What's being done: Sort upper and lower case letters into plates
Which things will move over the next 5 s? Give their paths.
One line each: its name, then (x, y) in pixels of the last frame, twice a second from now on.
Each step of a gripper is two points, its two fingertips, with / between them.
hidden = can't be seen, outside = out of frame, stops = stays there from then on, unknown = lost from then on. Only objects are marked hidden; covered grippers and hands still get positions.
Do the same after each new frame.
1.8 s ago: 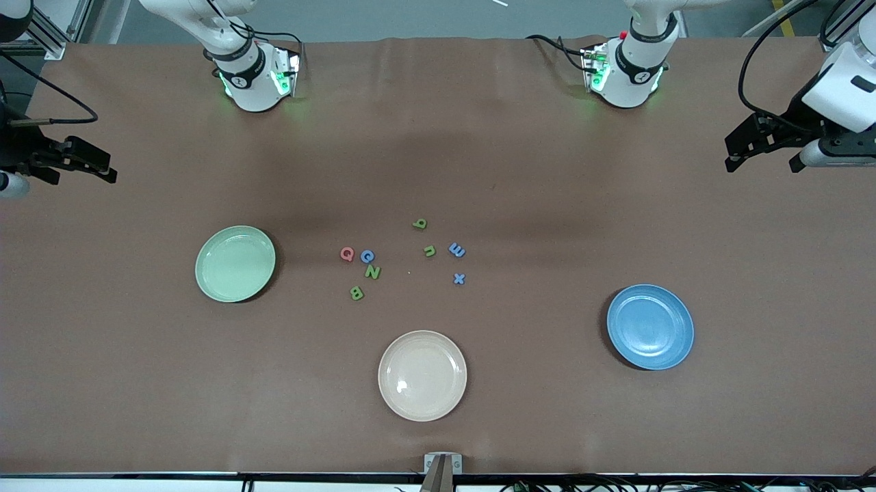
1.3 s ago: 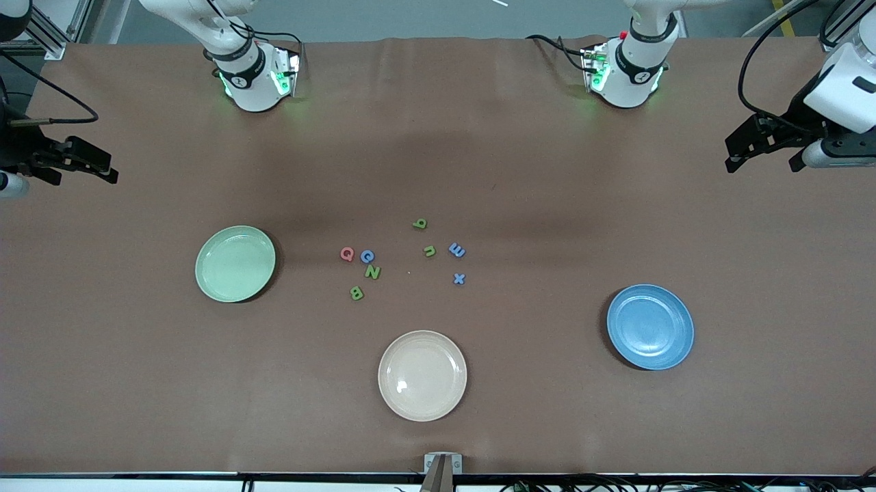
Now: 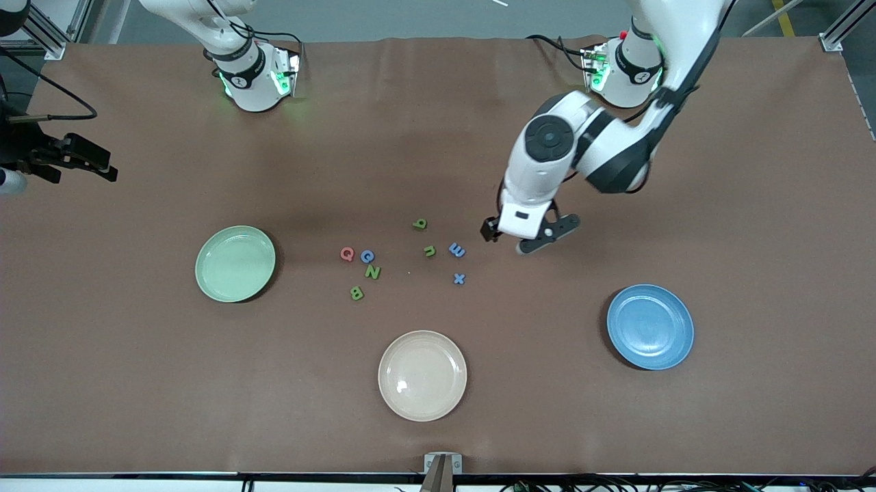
blue letter m: (456, 250) (456, 250) hidden hidden hidden hidden hidden hidden hidden hidden (665, 325)
robot's left gripper: (492, 239)/(526, 221) (455, 246)/(478, 227) (449, 256)/(467, 238) (450, 261)/(461, 249) (472, 278)/(478, 269) (567, 305)/(574, 295) (648, 309)/(655, 300) (678, 321)/(690, 308) (613, 328)/(636, 299) (503, 292)/(528, 269) (461, 278)/(472, 251)
robot's right gripper: (63, 179)/(115, 177) (62, 181)/(114, 179) (67, 195)/(118, 193) (86, 227)/(135, 227) (107, 228)/(154, 232) (140, 241)/(183, 249) (205, 269)/(241, 287) (281, 277)/(308, 303) (327, 279)/(349, 305) (341, 277)/(359, 300) (346, 285)/(359, 301)

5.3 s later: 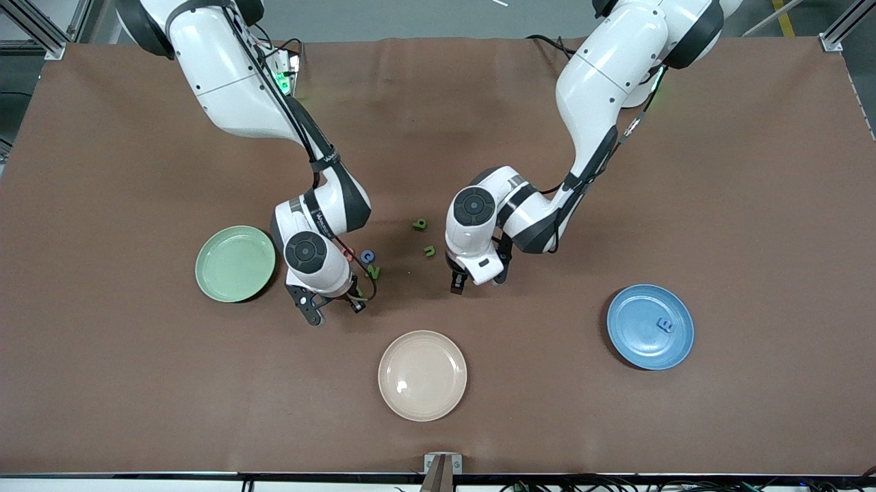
robot's left gripper: (457, 287)/(463, 260) (459, 289)/(463, 265) (459, 285)/(461, 270) (465, 292)/(467, 283) (558, 312)/(561, 302) (643, 304)/(649, 295) (647, 314)/(657, 301) (586, 314)/(607, 284) (480, 276)/(504, 255) (434, 257)/(451, 243) (427, 256)/(443, 243)
robot's right gripper: (350, 290)/(357, 300) (328, 294)/(336, 303) (270, 270)/(280, 278) (229, 257)/(239, 263) (233, 252)/(243, 257) (231, 249)/(252, 257) (253, 250)/(284, 266) (313, 261)/(347, 273) (354, 267)/(386, 275) (361, 269)/(390, 275) (369, 273)/(381, 276)

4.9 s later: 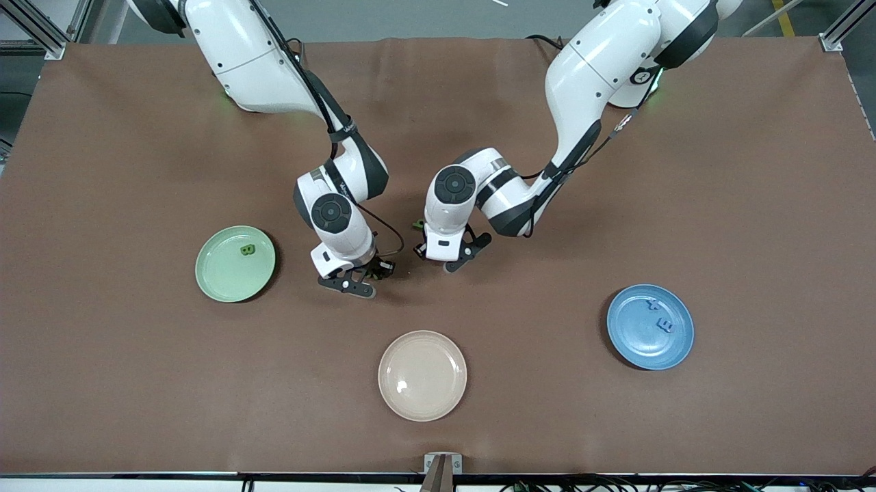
green letter N: (372, 272) (356, 277) hidden hidden hidden hidden hidden (253, 264) stops
robot's left gripper: (428, 255)/(444, 242) (424, 258)/(439, 246) (424, 257)/(437, 246) (442, 271)/(450, 264) (547, 314)/(554, 305) (627, 322)/(634, 314) (622, 328)/(638, 306) (526, 286)/(548, 257) (448, 244)/(462, 215) (423, 229)/(430, 205) (418, 231)/(423, 211)
robot's right gripper: (369, 272)/(381, 275) (355, 274)/(367, 277) (270, 275)/(283, 276) (242, 267)/(254, 268) (244, 266)/(256, 267) (245, 264)/(262, 265) (254, 261)/(289, 266) (313, 256)/(347, 261) (328, 253)/(361, 257) stops

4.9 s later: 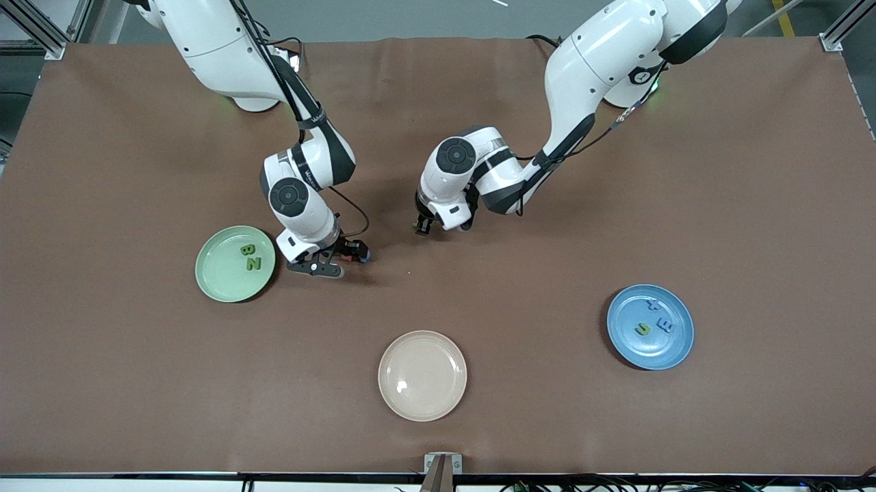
green letter p: (420, 223) hidden hidden hidden hidden hidden hidden (645, 316) (641, 312) stops
red letter Q: (346, 254) hidden hidden hidden hidden hidden hidden hidden (224, 253) stops
robot's left gripper: (419, 229)/(425, 209) (415, 230)/(420, 213) (418, 232)/(420, 223) (421, 238)/(423, 229) (437, 257)/(439, 248) (509, 287)/(512, 278) (602, 317)/(607, 308) (641, 318)/(646, 309) (647, 332)/(663, 302) (683, 323)/(717, 297) (731, 268)/(782, 250)
robot's right gripper: (328, 253)/(358, 257) (330, 255)/(352, 257) (332, 255)/(345, 257) (262, 260)/(276, 259) (208, 257)/(221, 255) (215, 254)/(227, 252) (211, 254)/(233, 251) (231, 253)/(266, 253) (299, 249)/(333, 254) (342, 252)/(375, 260) (361, 255)/(388, 261)

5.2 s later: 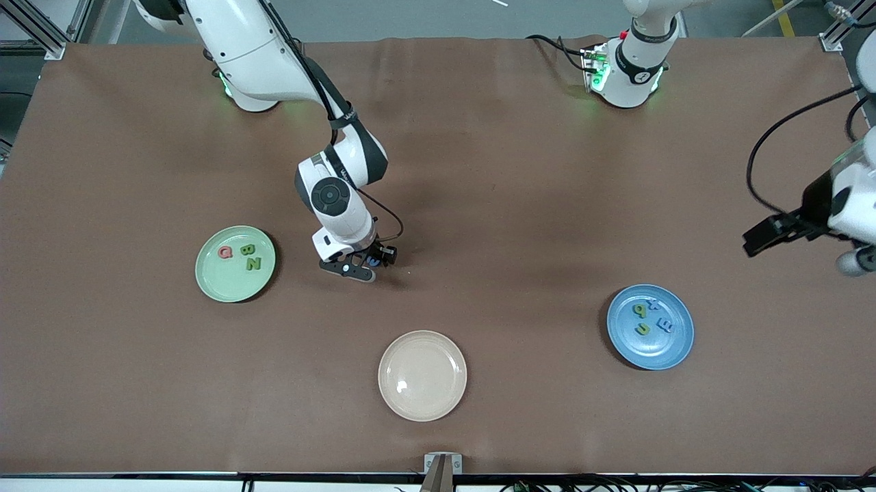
blue letter G: (374, 260) (371, 262) hidden hidden hidden (233, 272) stops
robot's left gripper: (748, 253)/(801, 238) (780, 188)/(838, 179) (766, 179)/(824, 172) stops
robot's right gripper: (365, 257)/(387, 262) (370, 260)/(382, 263) (312, 269)/(325, 271) (232, 271)/(245, 271) (218, 269)/(231, 269) (217, 269)/(239, 268) (195, 269)/(232, 267) (96, 245)/(142, 245) (65, 245)/(117, 245) (69, 238)/(119, 238) (60, 214)/(112, 212)

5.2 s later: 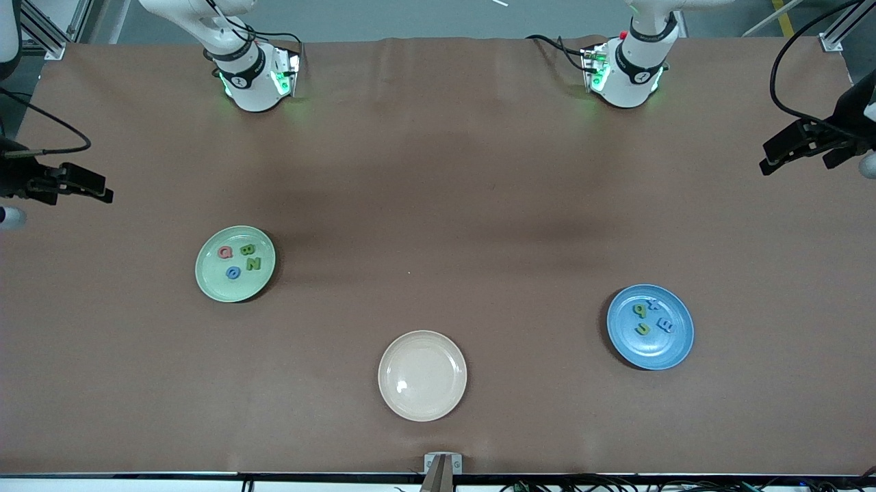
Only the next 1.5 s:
robot's left gripper: (764, 171)/(822, 165) (773, 154)/(832, 148) (751, 153)/(812, 150) (747, 153)/(807, 150)
robot's right gripper: (59, 201)/(111, 199) (64, 186)/(115, 184) (58, 178)/(110, 175) (55, 173)/(108, 170)

